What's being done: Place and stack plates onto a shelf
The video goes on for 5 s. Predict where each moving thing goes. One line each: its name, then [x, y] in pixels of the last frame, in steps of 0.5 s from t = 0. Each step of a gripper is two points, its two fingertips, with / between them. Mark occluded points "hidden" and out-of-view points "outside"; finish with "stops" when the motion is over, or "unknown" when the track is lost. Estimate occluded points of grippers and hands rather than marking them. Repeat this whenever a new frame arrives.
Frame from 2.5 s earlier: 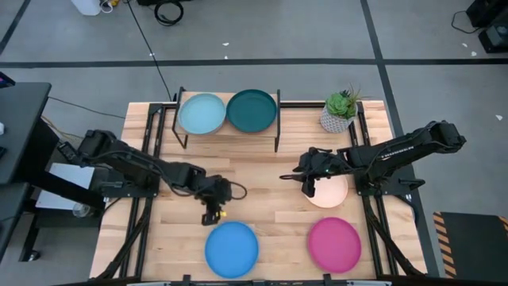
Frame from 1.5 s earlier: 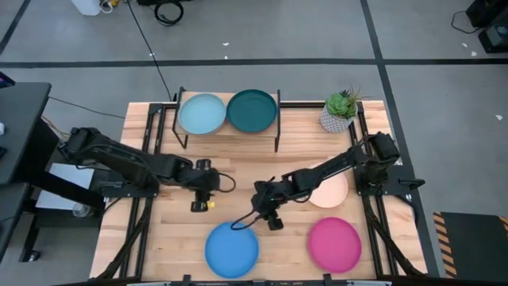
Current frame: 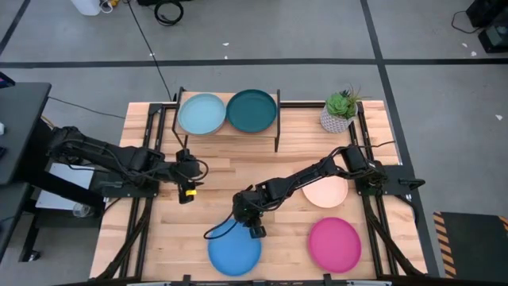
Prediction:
blue plate: [234, 249] [254, 235] [255, 185] [255, 117] [253, 105] [252, 109] stops
pale peach plate: [325, 185] [325, 185] [325, 185] [325, 185] [325, 185] [325, 185] [325, 185] [325, 185] [325, 185] [322, 187] [311, 192]
robot's right gripper: [244, 227]/[243, 222] [249, 212]/[249, 212] [252, 164]/[252, 164] [267, 88]/[267, 88] [265, 85]/[266, 85] [266, 89]/[268, 87] [275, 122]/[276, 118] [291, 152]/[291, 148] [306, 169]/[306, 164] [312, 173]/[311, 168] [311, 171]/[311, 170]

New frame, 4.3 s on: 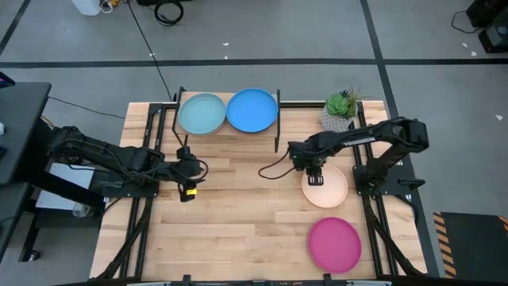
pale peach plate: [325, 185] [317, 190] [302, 196] [280, 174] [256, 145] [248, 134] [252, 136] [256, 137] [255, 143] [254, 147] [248, 140]
robot's left gripper: [204, 171]/[205, 180] [204, 172]/[205, 181] [204, 172]/[205, 181] [205, 172]/[206, 181] [207, 172]/[208, 181] [214, 173]/[214, 183] [231, 162]/[229, 167] [243, 156]/[239, 157] [244, 146]/[241, 147] [243, 148]/[242, 148] [238, 141]/[237, 142]
robot's right gripper: [310, 173]/[310, 166] [313, 171]/[313, 169] [299, 175]/[299, 175] [284, 162]/[284, 162] [257, 121]/[257, 121] [251, 113]/[251, 113] [264, 117]/[264, 117] [268, 119]/[268, 119] [265, 124]/[266, 124] [264, 128]/[265, 125] [273, 110]/[275, 106]

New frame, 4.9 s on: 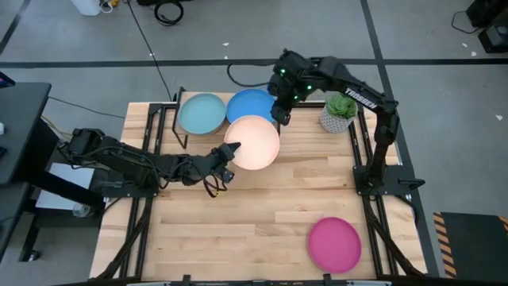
pale peach plate: [252, 142] [234, 131] [216, 121] [202, 112] stops
robot's left gripper: [240, 144]/[239, 145] [214, 127]/[214, 129] [200, 116]/[201, 119] [202, 117]/[204, 123] [209, 124]/[212, 134] [216, 157]/[215, 167] [213, 142]/[215, 152] [217, 130]/[220, 139] [214, 129]/[216, 138] [221, 141]/[223, 151] [219, 140]/[220, 150]
robot's right gripper: [270, 115]/[272, 111] [284, 104]/[285, 99] [277, 108]/[278, 103] [277, 114]/[279, 109] [277, 116]/[279, 111] [282, 137]/[283, 133] [290, 180]/[290, 175] [299, 199]/[299, 194] [298, 202]/[298, 197] [314, 217]/[313, 212] [321, 224]/[321, 219]

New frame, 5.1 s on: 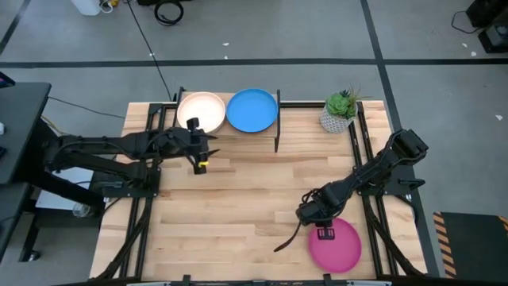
magenta plate: [334, 245] [325, 250] [321, 251] [293, 199] [267, 150] [251, 117] [252, 104] [252, 109] stops
robot's left gripper: [218, 139]/[220, 149] [215, 139]/[216, 150] [215, 140]/[216, 150] [215, 142]/[217, 153] [215, 148]/[216, 158] [215, 148]/[216, 158] [214, 149]/[216, 158] [215, 149]/[216, 158] [211, 151]/[213, 160] [212, 150]/[213, 160] [215, 161]/[216, 171]
robot's right gripper: [321, 224]/[321, 220] [319, 225]/[319, 223] [319, 225]/[319, 225] [300, 193]/[300, 193] [279, 129]/[279, 129] [261, 96]/[261, 96] [265, 87]/[266, 86] [268, 93]/[270, 91] [269, 101]/[270, 99] [268, 101]/[269, 99] [272, 110]/[273, 108]

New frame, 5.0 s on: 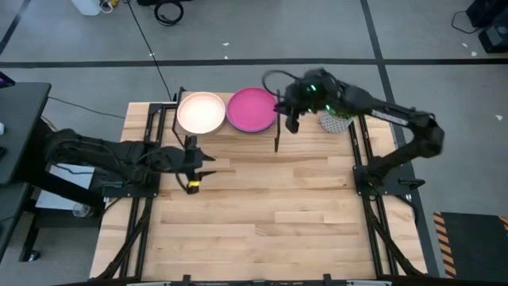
robot's left gripper: [215, 161]/[216, 171] [217, 172]/[217, 182] [209, 166]/[210, 176] stops
robot's right gripper: [272, 110]/[273, 108] [284, 135]/[285, 133] [293, 145]/[293, 144] [299, 155]/[299, 155] [303, 159]/[303, 159] [304, 153]/[304, 153] stops

